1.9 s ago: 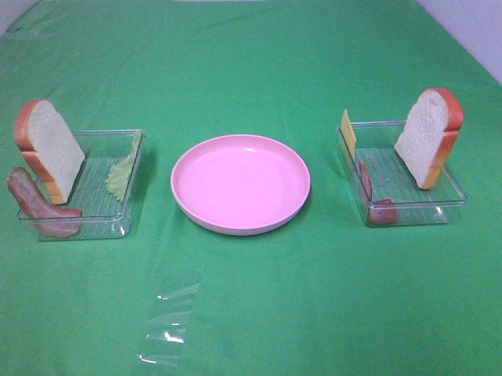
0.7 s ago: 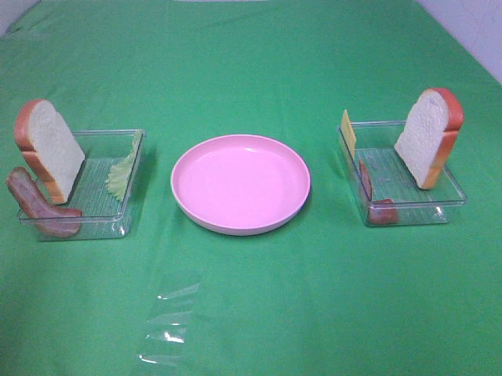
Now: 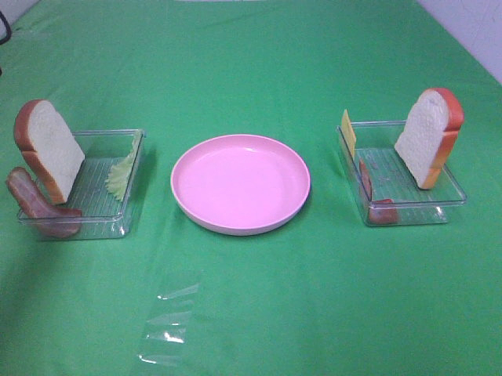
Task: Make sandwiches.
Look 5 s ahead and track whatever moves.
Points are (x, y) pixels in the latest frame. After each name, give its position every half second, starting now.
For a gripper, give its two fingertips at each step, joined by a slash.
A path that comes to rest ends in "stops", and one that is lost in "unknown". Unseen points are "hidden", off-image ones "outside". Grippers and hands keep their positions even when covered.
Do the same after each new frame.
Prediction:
white bread slice: (49, 151) (49, 151) (49, 151) (50, 151) (51, 152) (46, 137) (36, 58) (71, 26) (169, 90) (237, 139) (247, 155)
left gripper: outside (0, 103)/(63, 106) (5, 143)/(79, 146) (17, 133)/(60, 146) (25, 132)/(57, 145) (21, 117)/(50, 130) (5, 29)/(29, 41) outside outside (206, 131)/(237, 129) (218, 145)/(247, 145)

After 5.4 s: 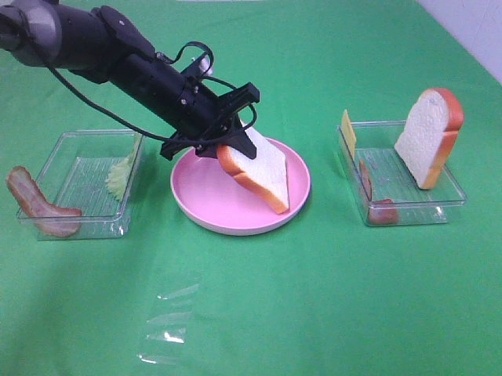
white bread slice: (255, 168) (249, 175) (243, 183) (238, 188) stops
green lettuce leaf: (123, 170) (123, 170) (123, 170) (123, 170) (123, 170) (123, 170) (123, 170) (122, 170) (133, 147) (153, 103) (243, 115)
left gripper: (227, 157)/(256, 157) (198, 146)/(241, 145) (168, 135)/(227, 132) (123, 120)/(193, 123) (89, 125)/(160, 137) (95, 141)/(161, 152) (111, 148)/(149, 154) (123, 151)/(138, 153) (134, 128)/(143, 130) (149, 86)/(157, 88) (235, 99)/(243, 100)

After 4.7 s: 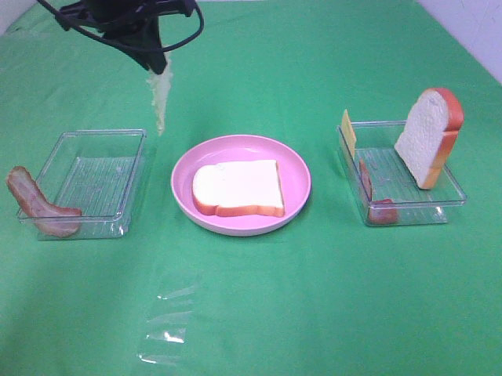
green lettuce leaf: (160, 89) (266, 125) (301, 149) (281, 167) (257, 176) (247, 178) (242, 181) stops
left gripper: (154, 71)/(162, 74) (258, 109)/(265, 110) (292, 135)/(299, 135) (267, 155)/(274, 155) (236, 161)/(242, 161) (223, 159)/(234, 161) (165, 132)/(232, 150) (82, 81)/(158, 97) (10, 135)/(56, 147) (0, 167)/(52, 177) (0, 185)/(54, 193)

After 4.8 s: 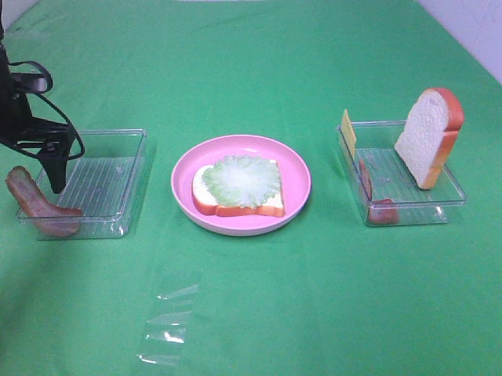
bacon strip: (40, 208) (40, 208) (40, 208) (45, 198) (63, 142) (155, 68) (250, 117) (276, 155) (270, 170) (254, 175) (241, 176)
left gripper: (0, 184)/(58, 193) (0, 186)/(48, 192) (2, 188)/(37, 191) (22, 177)/(29, 179) (45, 122)/(52, 124) (136, 47)/(143, 48) (238, 98)/(245, 98) (270, 138)/(277, 138) (257, 155)/(264, 155) (227, 163)/(234, 163) (201, 157)/(210, 158)

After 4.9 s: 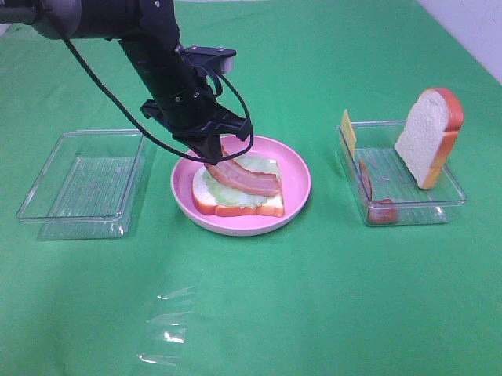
left gripper: (210, 163)/(217, 163) (139, 121)/(161, 125) (67, 80)/(104, 87) (0, 43)/(48, 54) (0, 75)/(2, 86) outside outside outside outside outside outside

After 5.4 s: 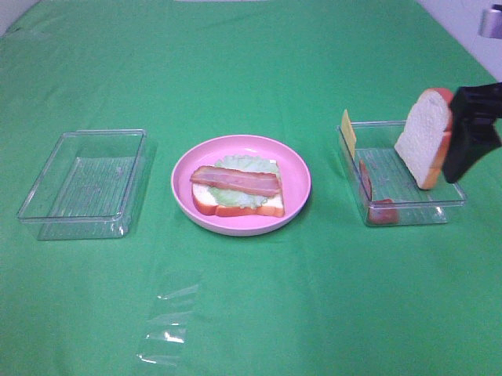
bacon strip: (373, 197) (373, 197) (373, 197) (373, 197) (373, 197) (373, 197) (372, 191) (361, 167) (290, 104) (236, 131) (191, 166)
right gripper: (449, 182)/(500, 182) (414, 187)/(464, 185) (378, 191)/(426, 189) (346, 196)/(390, 193) (352, 195)/(383, 193) (358, 194)/(375, 193) (363, 186)/(369, 186) (358, 157)/(364, 157) (293, 84)/(297, 88) (238, 110)/(242, 114) (191, 146)/(196, 150)

